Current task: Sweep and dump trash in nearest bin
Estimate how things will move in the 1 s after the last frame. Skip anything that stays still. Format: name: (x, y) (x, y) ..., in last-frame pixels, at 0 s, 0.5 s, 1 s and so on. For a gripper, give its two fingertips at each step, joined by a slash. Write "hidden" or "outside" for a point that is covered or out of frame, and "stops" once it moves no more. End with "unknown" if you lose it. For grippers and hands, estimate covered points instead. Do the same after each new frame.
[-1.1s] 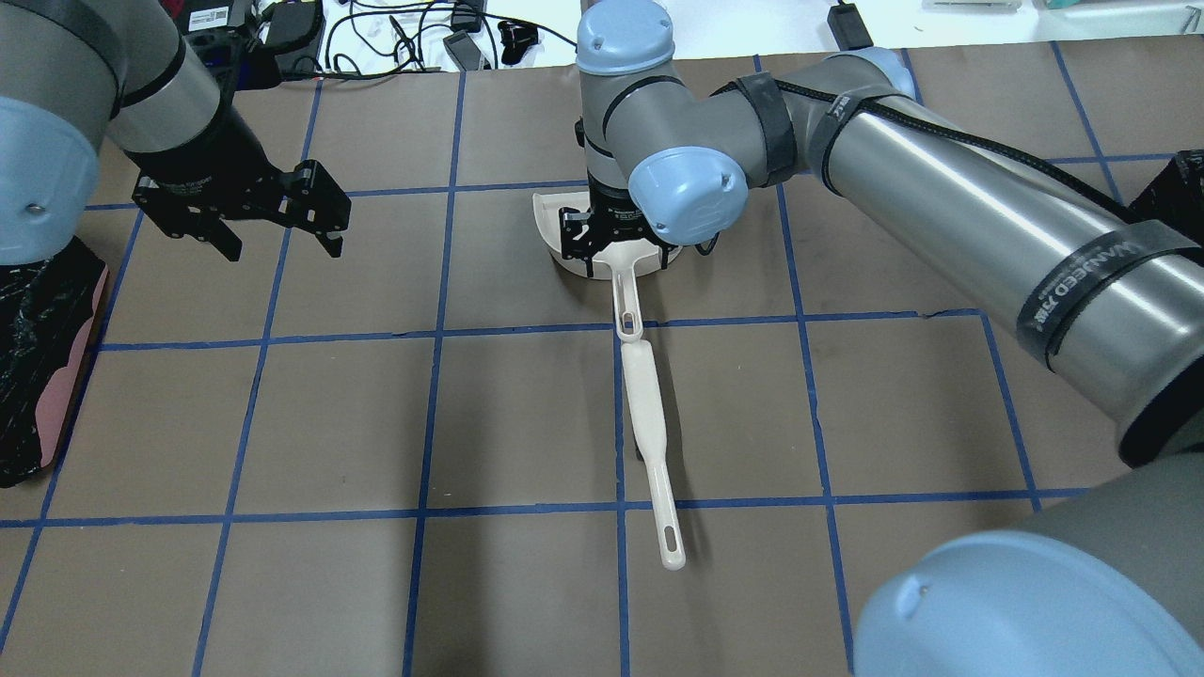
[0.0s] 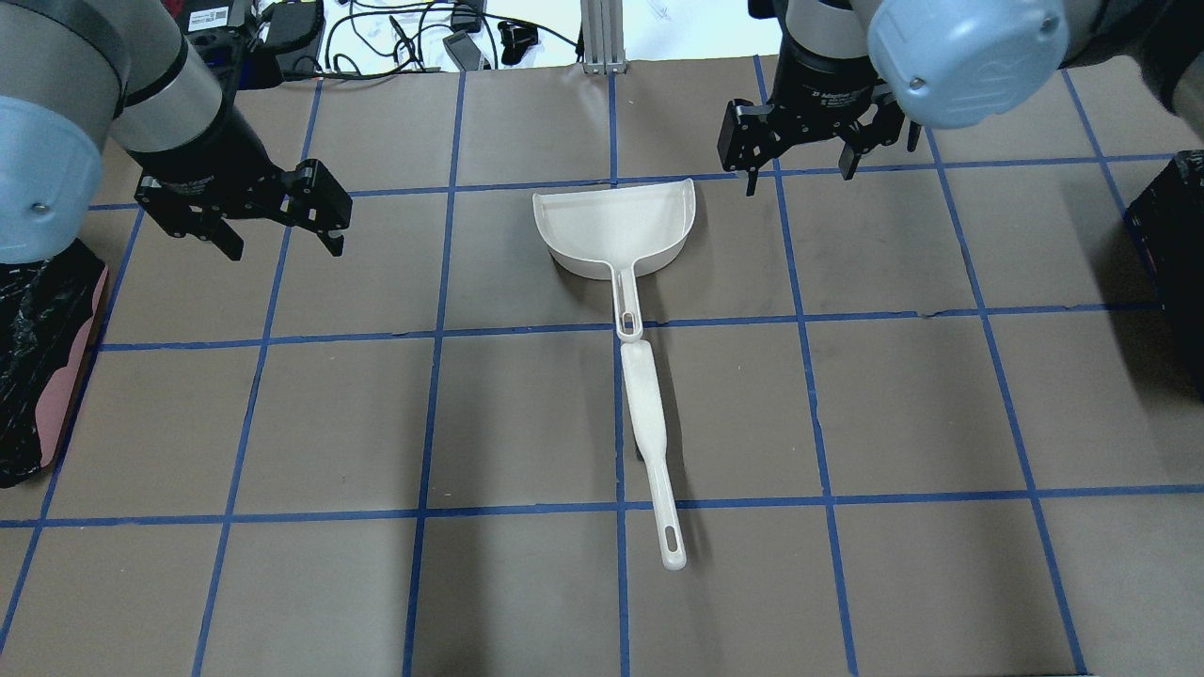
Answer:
robot's left gripper: (243, 252)/(336, 247) (240, 245)/(334, 240) (258, 229)/(349, 224)
robot's right gripper: (751, 192)/(840, 180) (819, 189)/(910, 173) (856, 201)/(954, 185)

